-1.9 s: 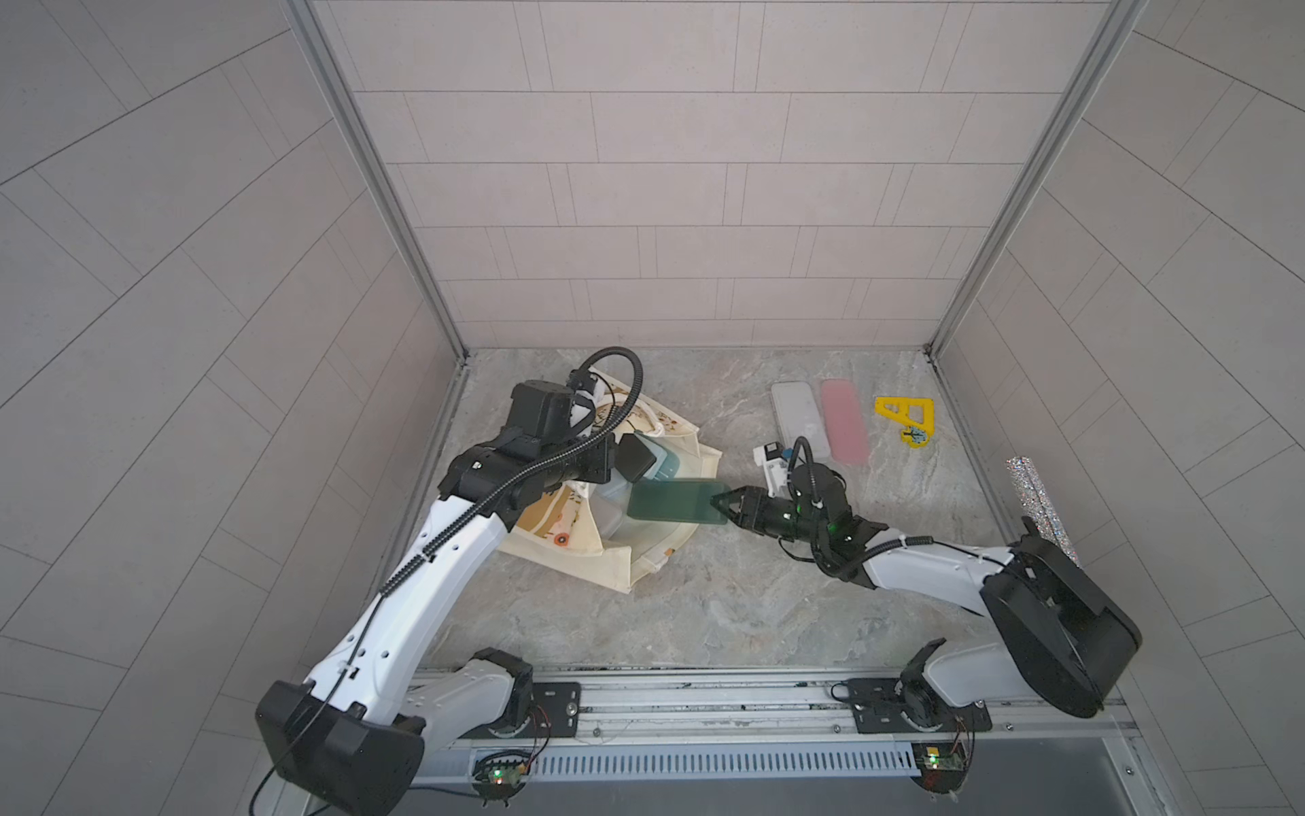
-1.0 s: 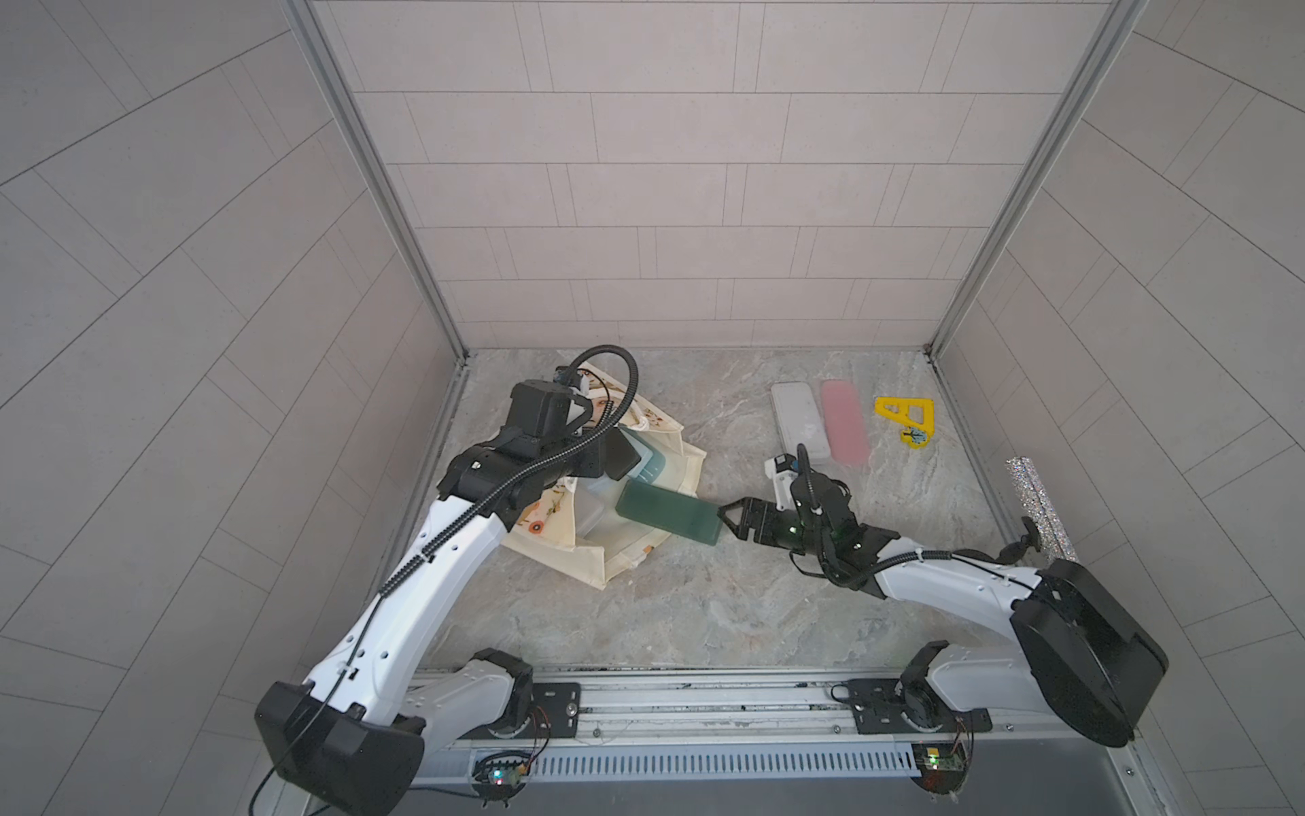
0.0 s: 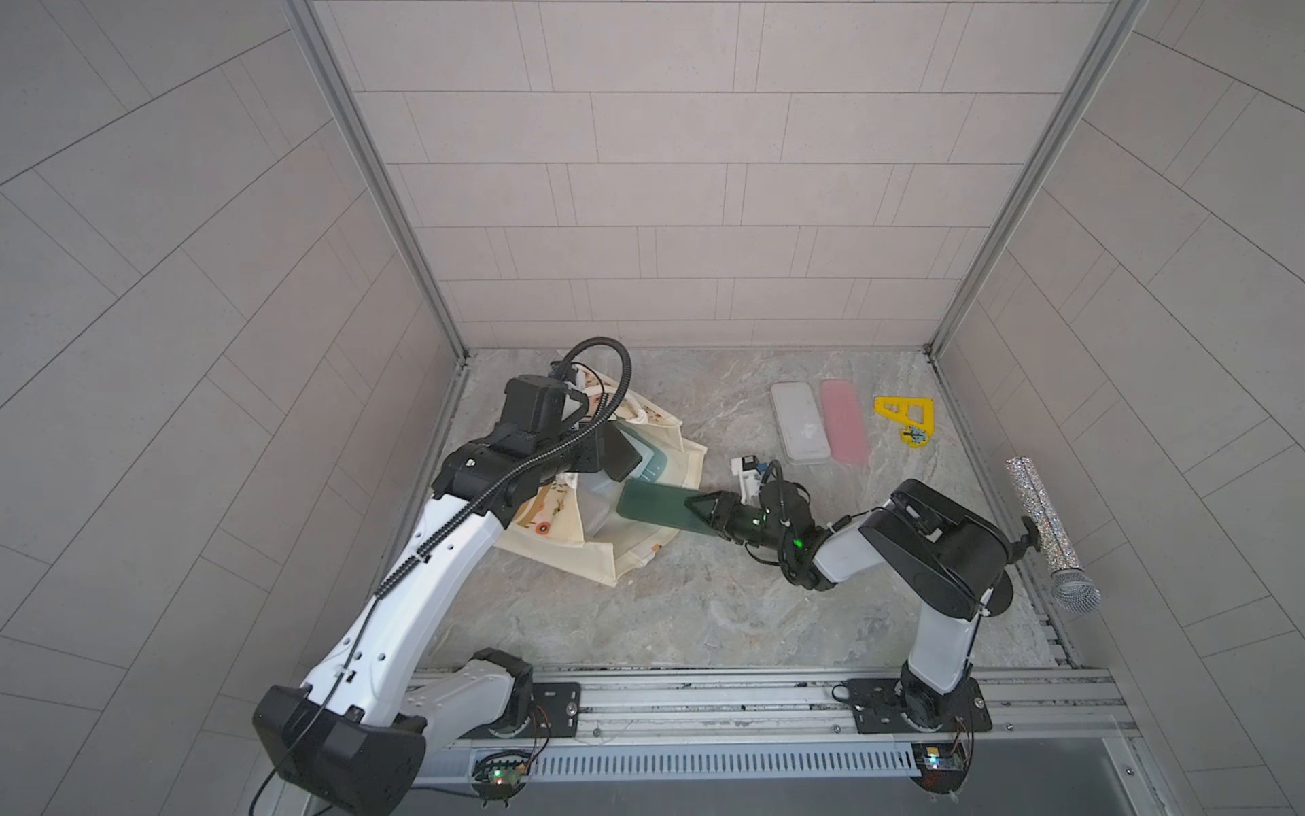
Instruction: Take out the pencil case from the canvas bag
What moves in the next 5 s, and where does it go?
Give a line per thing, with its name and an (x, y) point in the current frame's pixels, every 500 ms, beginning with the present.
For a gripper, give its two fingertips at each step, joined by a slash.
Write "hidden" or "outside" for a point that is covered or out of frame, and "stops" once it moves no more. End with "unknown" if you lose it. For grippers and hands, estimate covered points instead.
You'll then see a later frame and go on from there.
dark green pencil case: (671, 508) (692, 504) (746, 483) (781, 458) (763, 433) (746, 421) (736, 423) stops
black pencil case: (608, 445) (606, 446) (602, 449) (603, 452) (602, 459) (602, 463) (604, 463) (604, 463) (610, 455) (618, 465) (624, 475)
light blue pencil case: (620, 447) (619, 447) (616, 449) (616, 452) (616, 461) (617, 464) (618, 463) (618, 463) (624, 455) (632, 467) (638, 473)
teal pencil case: (630, 451) (630, 452) (628, 455) (628, 459) (628, 467) (629, 470) (630, 469) (630, 469) (634, 461) (642, 471) (648, 477)
translucent clear pencil case: (591, 498) (589, 499) (581, 502) (580, 506) (577, 514) (576, 518) (577, 518) (577, 518) (589, 508) (585, 520) (587, 526)
right gripper: (687, 498)/(689, 510) (709, 496)/(712, 508) (762, 477)/(763, 489) (786, 454)/(783, 467) (763, 437)/(755, 446) (747, 434)/(737, 440) (742, 441)/(731, 448) (741, 435)/(727, 444) (742, 471)/(728, 473) (677, 522)/(661, 534) (646, 524)/(630, 539)

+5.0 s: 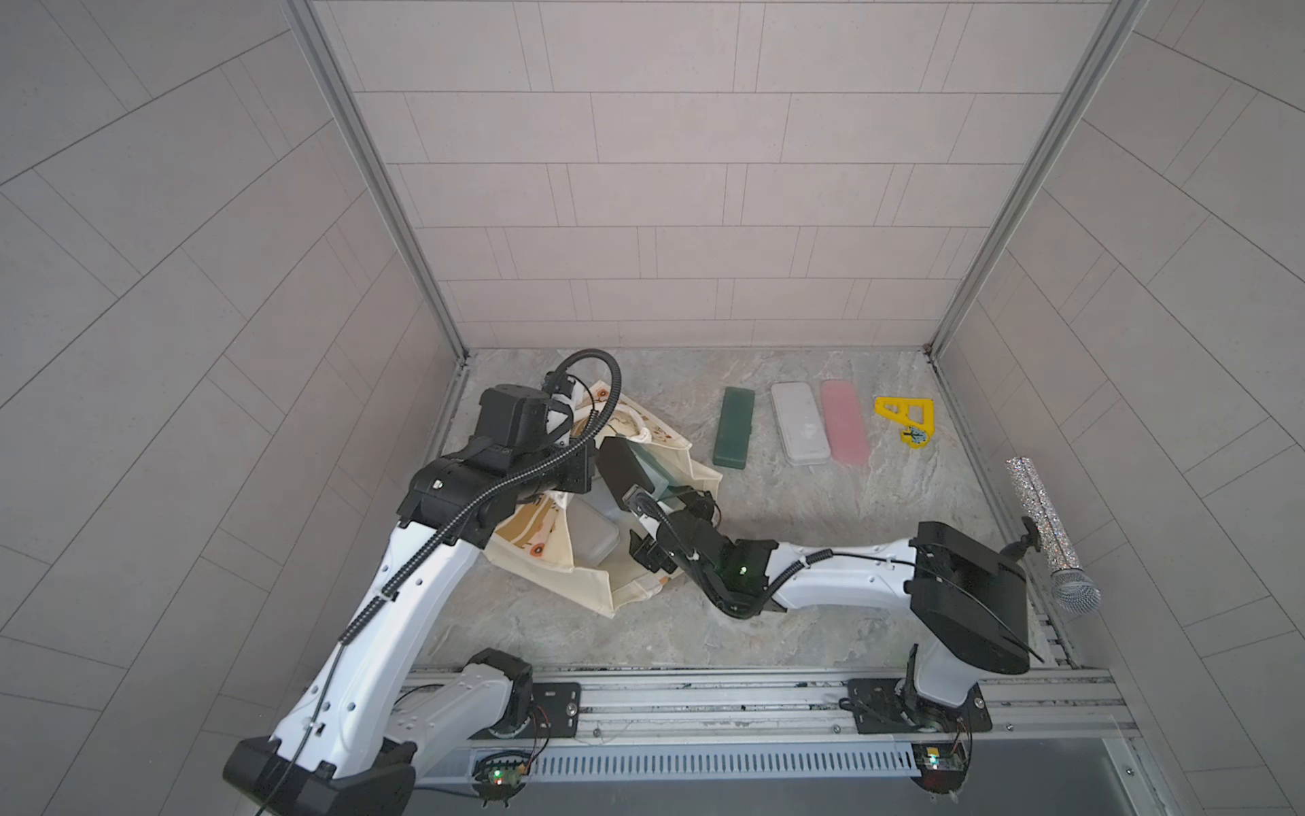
cream canvas bag: (600, 502) (600, 506) (600, 508) (600, 508) (600, 506) (596, 502) (592, 495) (580, 488) (568, 495) (556, 511) (545, 524)
black pencil case: (624, 475) (628, 477) (628, 477) (630, 477) (641, 479) (655, 490) (679, 500) (707, 514) (719, 523) (717, 524) (677, 467)
light blue pencil case: (638, 473) (642, 477) (642, 479) (642, 479) (637, 478) (634, 472) (625, 464) (609, 457) (594, 465) (580, 483) (566, 498)
teal pencil case: (648, 477) (652, 481) (652, 483) (655, 483) (647, 483) (643, 480) (635, 474) (622, 464) (609, 473) (596, 494) (582, 506)
salmon pink pencil case: hidden hidden hidden (579, 475) (579, 475) (576, 472) (570, 466) (554, 462) (539, 470) (525, 484) (513, 496)
translucent clear pencil case: (587, 526) (587, 530) (587, 532) (587, 532) (587, 531) (585, 523) (580, 512) (569, 503) (554, 512) (537, 531) (525, 545)
left gripper: (583, 445)/(577, 453) (581, 447)/(575, 455) (579, 449)/(573, 457) (579, 449)/(573, 457) (579, 447)/(573, 455) (577, 441)/(571, 450) (574, 427)/(567, 435) (563, 419)/(557, 427) (546, 422)/(540, 430) (525, 431)/(519, 440) (512, 445)/(506, 453)
right gripper: (646, 524)/(630, 539) (628, 508)/(612, 526) (626, 498)/(608, 514) (632, 496)/(618, 510) (656, 503)/(643, 514) (676, 516)/(664, 526) (704, 531)/(691, 541) (735, 548)/(723, 558) (743, 553)/(731, 563) (730, 546)/(718, 554) (678, 481)/(664, 487)

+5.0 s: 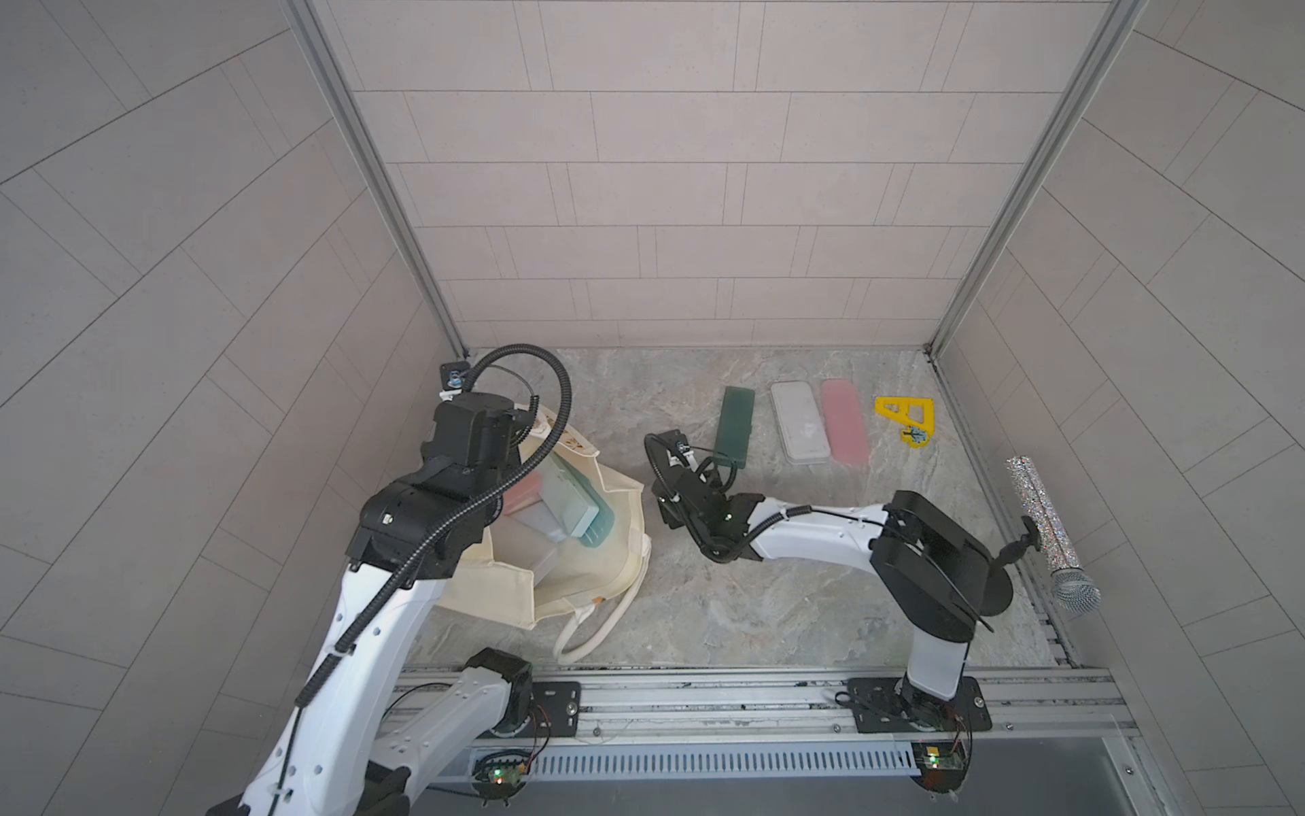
cream canvas bag: (544, 524) (553, 524) (554, 524) (555, 524) (560, 521) (563, 517) (567, 512) (582, 489) (602, 480) stops
dark green pencil case: (734, 426) (734, 426) (738, 426) (744, 427) (760, 428) stops
black pencil case: (677, 469) (677, 430) (694, 430) (712, 430) (728, 430) stops
light blue pencil case: (565, 498) (581, 500) (582, 499) (584, 497) (586, 493) (589, 490) (593, 486) (607, 459) (629, 455) (632, 460) (635, 464)
teal pencil case: (581, 506) (597, 508) (599, 507) (600, 506) (603, 503) (606, 499) (609, 494) (621, 467) (641, 465) stops
salmon pink pencil case: (512, 496) (528, 498) (529, 497) (530, 495) (532, 492) (534, 488) (538, 484) (555, 459) (576, 444) stops
translucent clear pencil case: (524, 545) (538, 547) (539, 547) (541, 546) (545, 542) (549, 537) (552, 533) (570, 504) (592, 494) stops
left gripper: (512, 445)/(506, 453) (518, 447)/(512, 455) (519, 447)/(513, 455) (520, 447)/(514, 455) (522, 445)/(515, 453) (525, 443)/(519, 451) (530, 439)/(524, 447) (563, 418)/(556, 426) (588, 420)/(582, 428) (589, 427)/(583, 436) (589, 432)/(583, 441)
right gripper: (679, 483)/(665, 490) (671, 439)/(657, 447) (686, 441)/(671, 448) (702, 443)/(685, 449) (718, 443)/(701, 449) (724, 441)/(704, 448) (726, 437)/(704, 445) (764, 461)/(745, 469) (748, 509)/(731, 507) (696, 523)/(679, 529) (657, 523)/(638, 535)

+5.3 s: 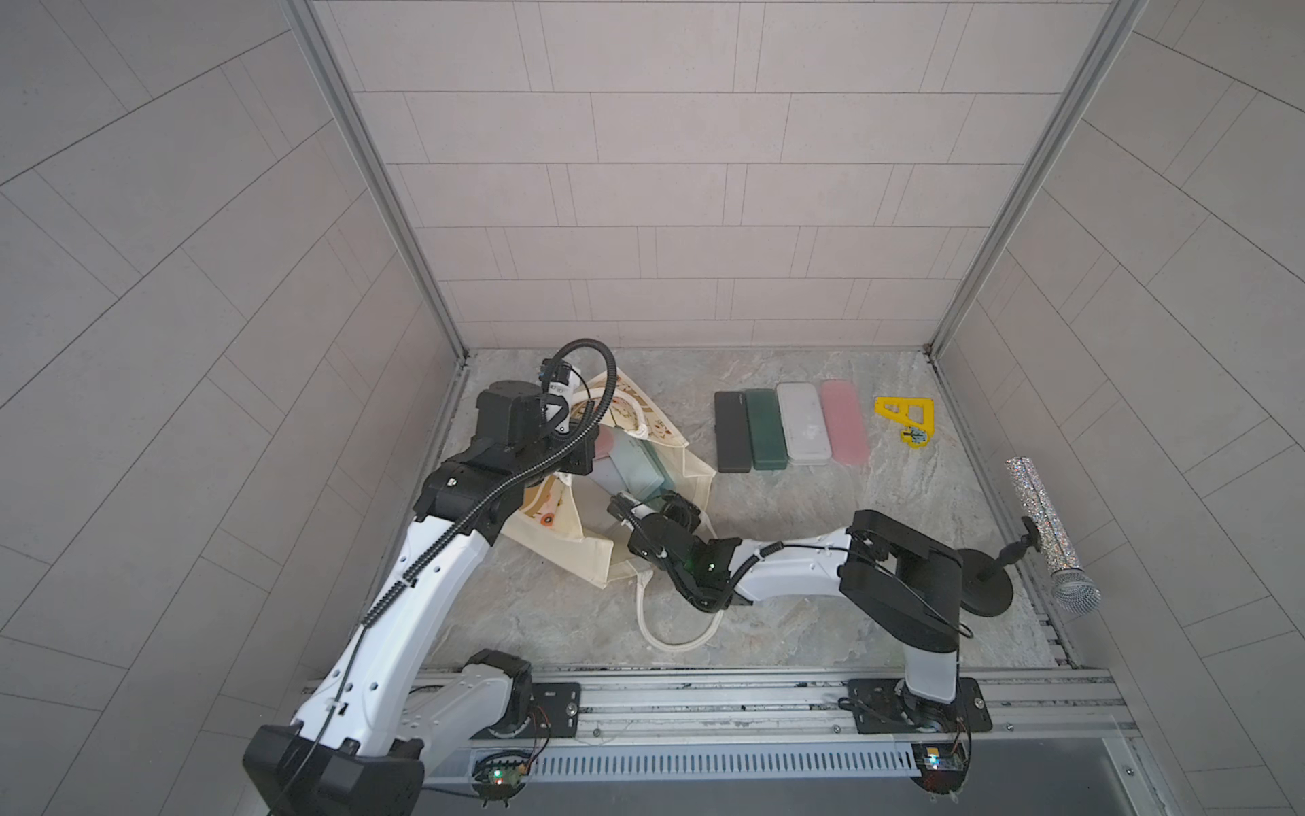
cream canvas bag: (606, 481) (606, 479) (606, 476) (606, 475) (606, 475) (605, 475) (604, 475) (603, 475) (598, 474) (589, 472) (579, 473)
light blue pencil case: (638, 467) (640, 465) (642, 464) (642, 463) (641, 463) (642, 468) (644, 475) (657, 502) (675, 528) (718, 526) (785, 510)
teal pencil case: (646, 471) (648, 469) (650, 466) (650, 465) (650, 465) (648, 464) (644, 461) (640, 462) (633, 461) (617, 458) (604, 457)
salmon pink pencil case: (581, 447) (583, 445) (585, 443) (585, 443) (585, 443) (587, 446) (589, 451) (591, 468) (583, 472) (569, 469) (559, 469)
translucent clear pencil case: (595, 500) (597, 498) (599, 496) (600, 496) (600, 496) (599, 496) (597, 496) (596, 499) (587, 498) (574, 496) (565, 498)
left gripper: (589, 432)/(583, 441) (587, 430)/(581, 439) (586, 428)/(580, 436) (584, 426)/(578, 435) (583, 426)/(577, 435) (583, 426)/(577, 434) (583, 424)/(577, 432) (583, 424)/(577, 432) (578, 424)/(572, 432) (567, 422)/(561, 430) (559, 422)/(553, 430)
right gripper: (648, 508)/(628, 520) (659, 477)/(638, 490) (648, 467)/(628, 481) (637, 459)/(618, 474) (632, 459)/(616, 472) (636, 471)/(622, 483) (642, 488)/(628, 500) (675, 523)/(661, 534) (700, 552)/(688, 563) (740, 551)/(727, 561) (801, 532)/(787, 541)

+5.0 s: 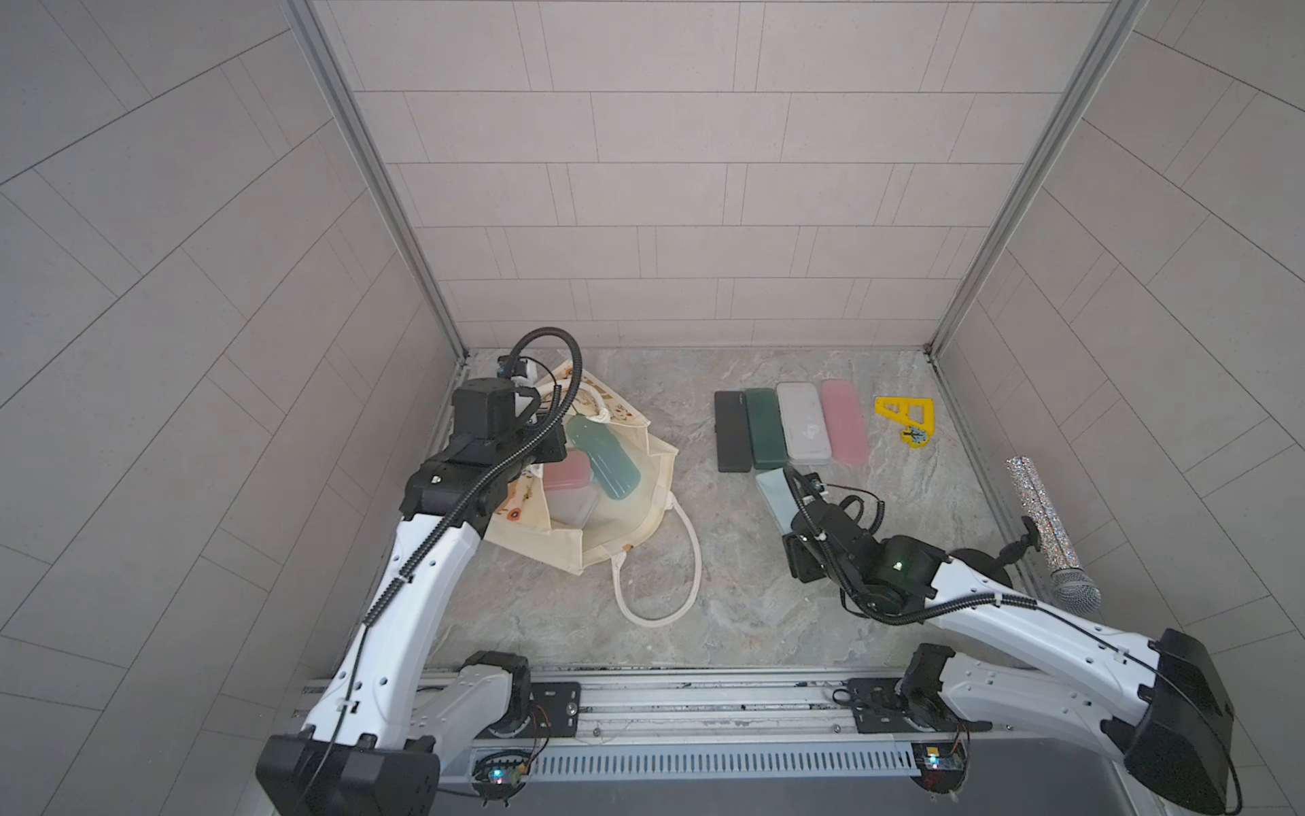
cream canvas bag: (579, 473) (583, 475) (590, 475) (594, 475) (595, 475) (599, 477) (606, 479) (606, 479) (606, 479) (614, 481) (618, 486)
light blue pencil case: (785, 510) (837, 513) (861, 519) stops
teal pencil case: (604, 457) (611, 458) (621, 461) (627, 463) (628, 463) (633, 465) (642, 467) (642, 467) (642, 467) (650, 469) (661, 475)
salmon pink pencil case: (559, 469) (565, 469) (574, 469) (580, 470) (581, 471) (586, 472) (593, 473) (593, 473) (593, 473) (601, 475) (608, 479)
translucent clear pencil case: (565, 498) (571, 498) (579, 499) (584, 500) (585, 500) (590, 501) (597, 502) (597, 502) (597, 502) (606, 504) (610, 510)
left gripper: (559, 422)/(553, 430) (565, 422)/(558, 430) (573, 424)/(567, 432) (578, 424)/(572, 432) (579, 424)/(573, 432) (584, 426)/(578, 434) (591, 428)/(585, 437) stops
right gripper: (801, 532)/(787, 541) (845, 519)/(831, 527) (861, 508)/(847, 515) (860, 510)/(844, 516) (859, 520)/(841, 526) (858, 537)/(840, 544) (858, 559)/(840, 567) (871, 553)/(854, 561) (867, 534)/(850, 543) (846, 502)/(830, 508) (822, 488)/(805, 494)

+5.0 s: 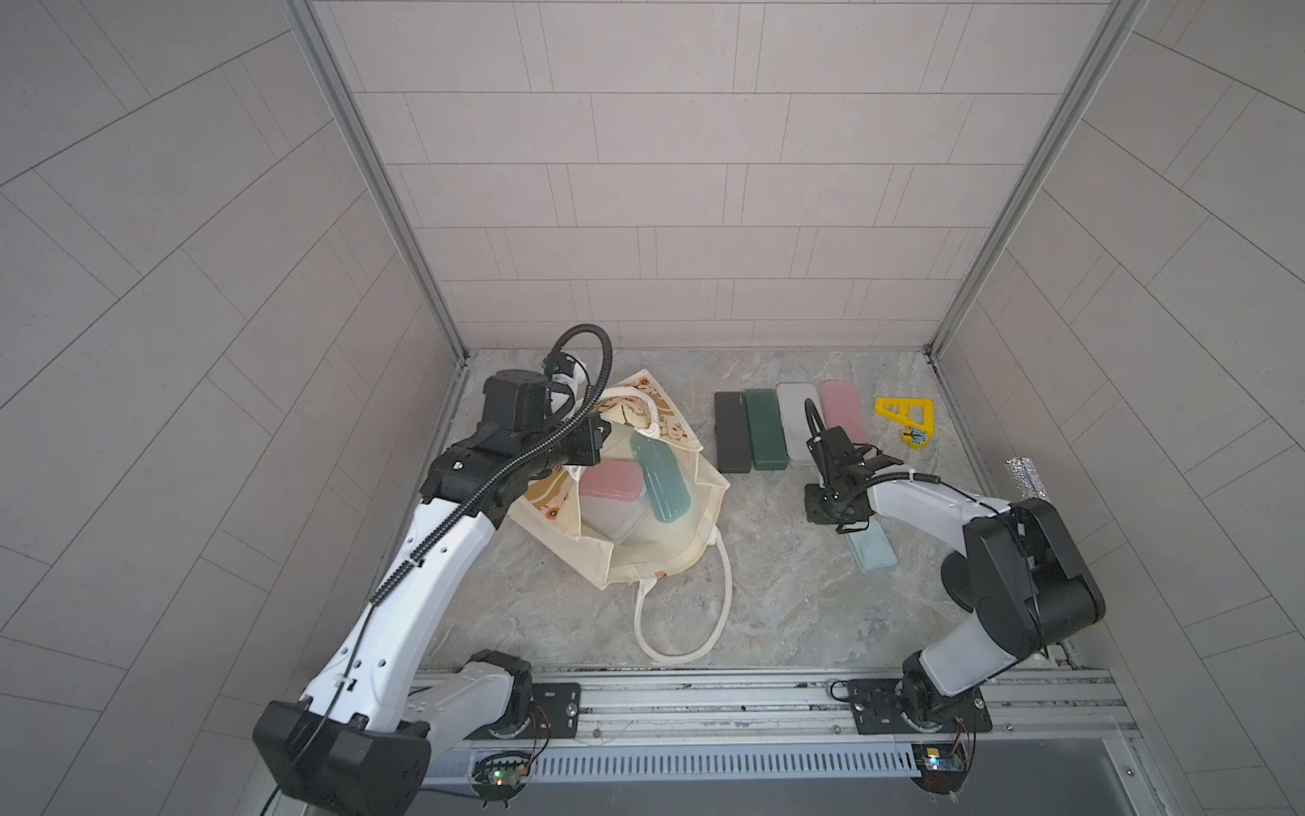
teal pencil case: (661, 475) (661, 475) (661, 475) (661, 477) (667, 481) (666, 482) (665, 483) (667, 482) (671, 479) (671, 479) (687, 492)
right gripper: (822, 488)/(805, 494) (828, 488)/(812, 494) (834, 502)/(818, 508) (836, 498)/(820, 504) (732, 551)/(716, 559) (697, 538)/(679, 549) (661, 526)/(642, 539) (645, 515)/(625, 530) (657, 508)/(638, 524) (659, 508)/(640, 524) (683, 512)/(665, 528)

